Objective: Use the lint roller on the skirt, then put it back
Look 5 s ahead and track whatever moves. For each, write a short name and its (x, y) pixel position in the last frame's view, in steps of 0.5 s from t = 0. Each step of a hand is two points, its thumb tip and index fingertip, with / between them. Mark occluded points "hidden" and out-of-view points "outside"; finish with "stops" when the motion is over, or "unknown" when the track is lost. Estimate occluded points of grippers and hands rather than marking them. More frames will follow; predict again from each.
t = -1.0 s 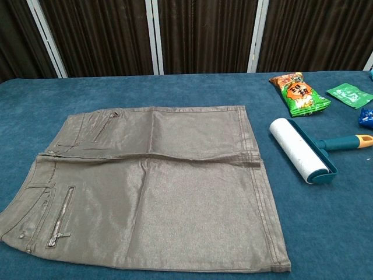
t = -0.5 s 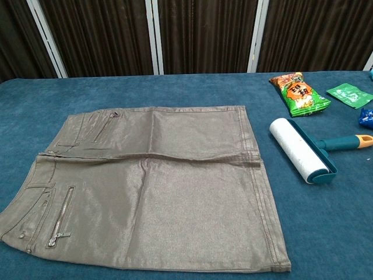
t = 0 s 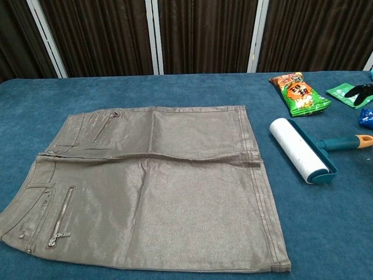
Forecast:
teal and white lint roller: (312, 150) (313, 150) (311, 150) (306, 138) (271, 112) (198, 146) (149, 204) (191, 177) (235, 149) (202, 182) (191, 193)
five-fingered robot hand: (372, 129)/(356, 104) (335, 149)/(315, 125) (333, 152)/(321, 138) (328, 138)/(316, 127) (296, 112)/(282, 100) (225, 130)/(207, 122) (180, 174)/(159, 170) (217, 153)/(197, 153) (256, 128)/(240, 128) (220, 161)/(200, 158) (209, 173)/(190, 169)

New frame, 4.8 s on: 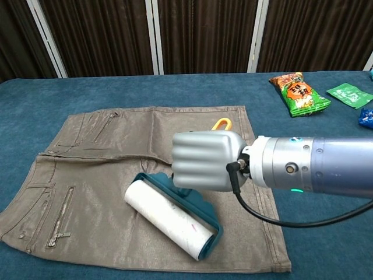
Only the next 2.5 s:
teal and white lint roller: (179, 205) (209, 174) (273, 151) (311, 138) (309, 141) (309, 141)
five-fingered robot hand: (197, 183)/(178, 179) (227, 158)/(208, 154) (297, 140)/(281, 132) (346, 119)/(318, 109) (357, 105)/(308, 95) outside

